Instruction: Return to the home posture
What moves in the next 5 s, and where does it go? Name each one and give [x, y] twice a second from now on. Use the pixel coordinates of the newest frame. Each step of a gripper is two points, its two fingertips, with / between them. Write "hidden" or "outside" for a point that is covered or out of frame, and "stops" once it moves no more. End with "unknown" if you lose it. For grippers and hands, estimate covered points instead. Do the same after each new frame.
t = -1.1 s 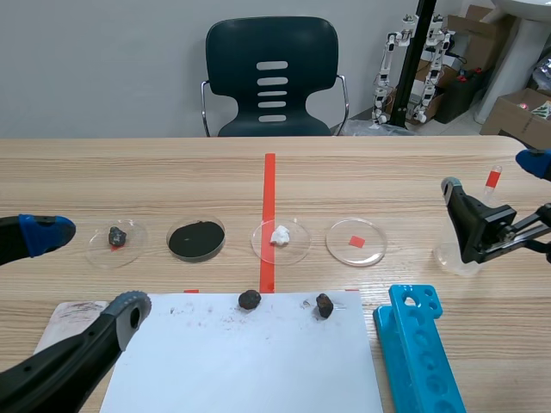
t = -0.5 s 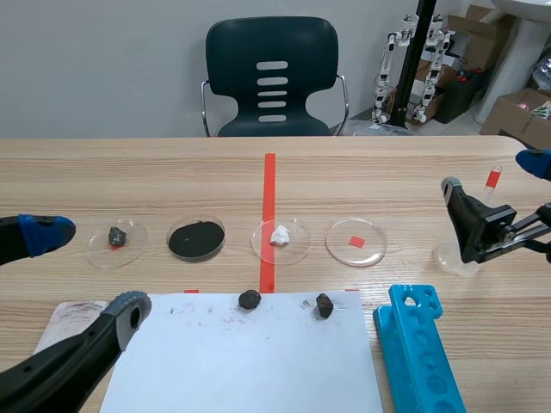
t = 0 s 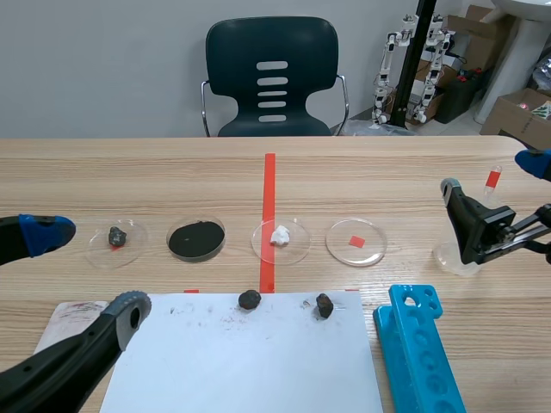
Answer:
right gripper: [517, 158]/[448, 183] [496, 178]/[421, 225] [485, 200]/[412, 260] [474, 222]/[402, 296] [468, 231]/[398, 312] [466, 232]/[397, 317] [463, 232]/[396, 321] stops

